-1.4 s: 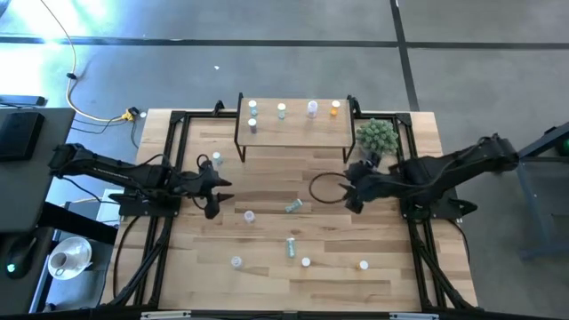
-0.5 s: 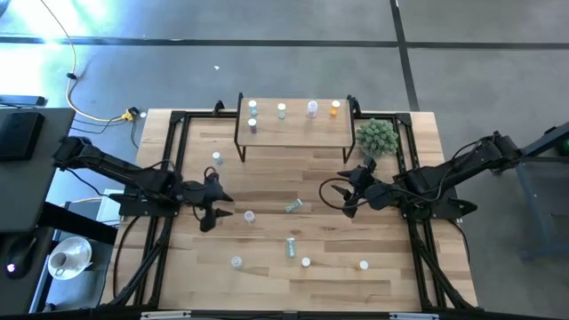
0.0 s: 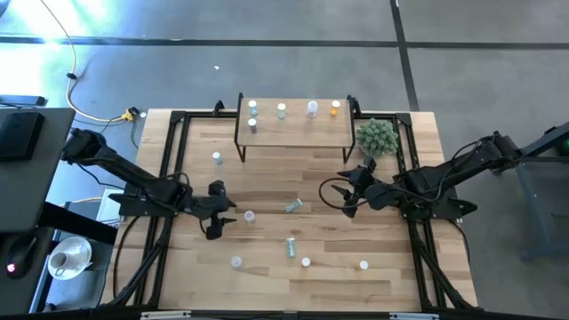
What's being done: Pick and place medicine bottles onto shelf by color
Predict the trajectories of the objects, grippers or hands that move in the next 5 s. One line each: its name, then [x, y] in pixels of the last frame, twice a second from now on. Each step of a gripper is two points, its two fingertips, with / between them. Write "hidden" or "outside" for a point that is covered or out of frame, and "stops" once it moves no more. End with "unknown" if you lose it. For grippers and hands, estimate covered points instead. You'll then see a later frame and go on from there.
pale purple bottle: [249, 217] [249, 216] [249, 216] [249, 215] [255, 218] [265, 216] [272, 211] [273, 209] stops
robot's left gripper: [237, 207]/[236, 220] [243, 212]/[244, 224] [249, 212]/[250, 224] [250, 213]/[251, 222] [255, 216]/[255, 223] [267, 214]/[267, 222] [274, 206]/[273, 214] [274, 204]/[273, 212] [278, 204]/[278, 212] stops
robot's right gripper: [331, 185]/[336, 174] [331, 185]/[336, 174] [331, 185]/[336, 174] [331, 185]/[336, 174] [327, 189]/[332, 178] [309, 205]/[312, 192] [295, 212]/[296, 197] [274, 213]/[274, 199] [275, 215]/[274, 201] [275, 212]/[275, 203] [276, 210]/[276, 201]

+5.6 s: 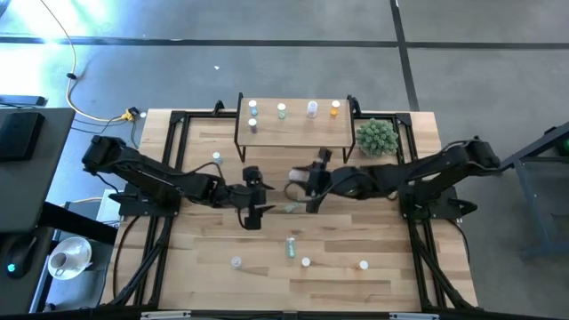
pale purple bottle: [299, 176] [309, 138] [311, 130] [313, 122] stops
robot's left gripper: [274, 189]/[275, 204] [265, 174]/[266, 191] [261, 163]/[263, 179] [259, 164]/[261, 180] [259, 164]/[261, 180] [256, 163]/[259, 179] [252, 170]/[254, 185] [251, 177]/[253, 192] stops
robot's right gripper: [291, 178]/[293, 170] [305, 138]/[309, 131] [308, 123]/[313, 118] [307, 121]/[313, 117] [307, 121]/[313, 117] [307, 119]/[317, 111] [310, 141]/[319, 131] [315, 200]/[316, 186] [320, 244]/[317, 228] [311, 263]/[307, 248] [307, 269]/[303, 254]

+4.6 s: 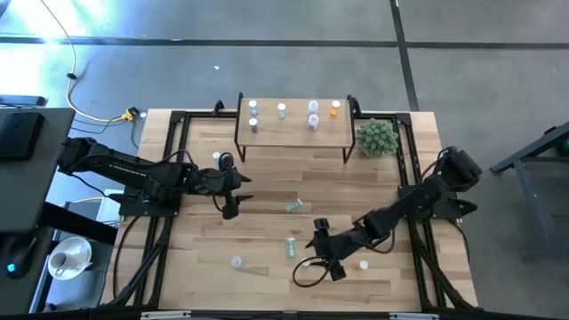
orange bottle with white cap: [305, 262] [305, 262] [305, 262] [306, 260] [310, 236] [333, 159] [347, 118] [342, 113] [336, 120] stops
robot's right gripper: [310, 264]/[306, 249] [306, 270]/[301, 255] [305, 267]/[302, 257] [305, 265]/[303, 258] [307, 239]/[306, 232] [328, 159]/[332, 152] [344, 114]/[350, 109] [338, 113]/[343, 109] [331, 118]/[336, 114] stops

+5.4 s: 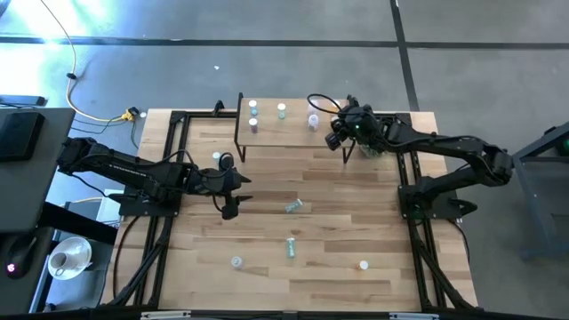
robot's left gripper: [251, 182]/[253, 197] [251, 182]/[253, 197] [253, 183]/[255, 197] [272, 194]/[273, 208] [287, 201]/[288, 215] [290, 198]/[292, 211] [290, 198]/[292, 211] [288, 199]/[290, 210] [288, 202]/[289, 209] [288, 206]/[288, 211] [292, 213]/[292, 218]
robot's right gripper: [331, 123]/[336, 118] [328, 122]/[337, 116] [333, 116]/[342, 110] [330, 127]/[338, 119] [329, 129]/[337, 121] [329, 129]/[337, 121] [329, 129]/[337, 122] [330, 130]/[337, 122] [330, 130]/[337, 122] [330, 130]/[337, 122] [324, 142]/[331, 133]

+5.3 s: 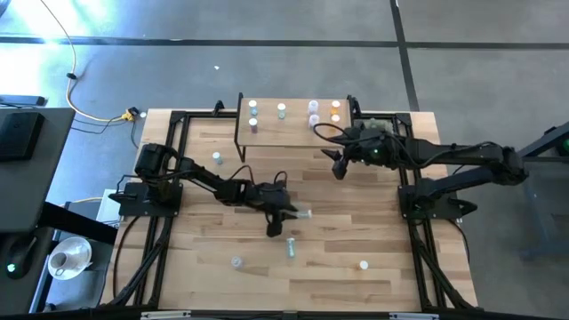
green bottle with white cap: [302, 214] [293, 204] [274, 193] [267, 190] [267, 191] [267, 191] [267, 191] [268, 191] [267, 191] [267, 192] [268, 186]
robot's left gripper: [297, 212]/[297, 217] [291, 202]/[291, 207] [267, 192]/[266, 197] stops
robot's right gripper: [321, 149]/[327, 140] [318, 157]/[323, 146] [301, 167]/[303, 155] [280, 185]/[279, 173] [274, 190]/[272, 178] [274, 195]/[271, 181] [273, 200]/[270, 184] [270, 200]/[267, 185] [267, 199]/[265, 187] stops

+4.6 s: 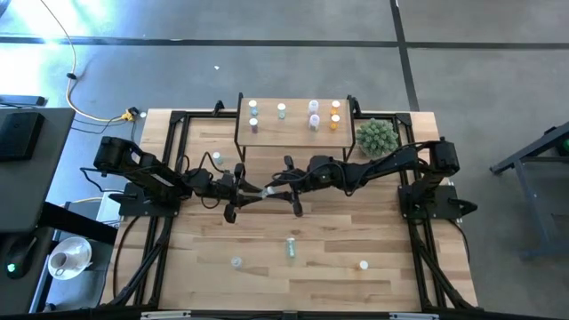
green bottle with white cap: [267, 192] [269, 184] [270, 177] [277, 129] [281, 120] [283, 119] [282, 123] stops
robot's left gripper: [263, 192]/[262, 198] [264, 189]/[262, 199] [261, 170]/[261, 183] [258, 167]/[259, 180] [258, 170]/[259, 182] [258, 171]/[258, 183] [258, 171]/[258, 183] [258, 171]/[258, 183] [258, 172]/[258, 183] [257, 170]/[258, 181] [251, 167]/[254, 178]
robot's right gripper: [267, 196]/[266, 189] [267, 196]/[266, 189] [270, 179]/[269, 172] [272, 134]/[273, 127] [282, 101]/[286, 96] [280, 121]/[283, 116] [279, 127]/[281, 122] [279, 129]/[282, 122] [279, 130]/[283, 121] [282, 128]/[286, 118] [296, 149]/[299, 137]

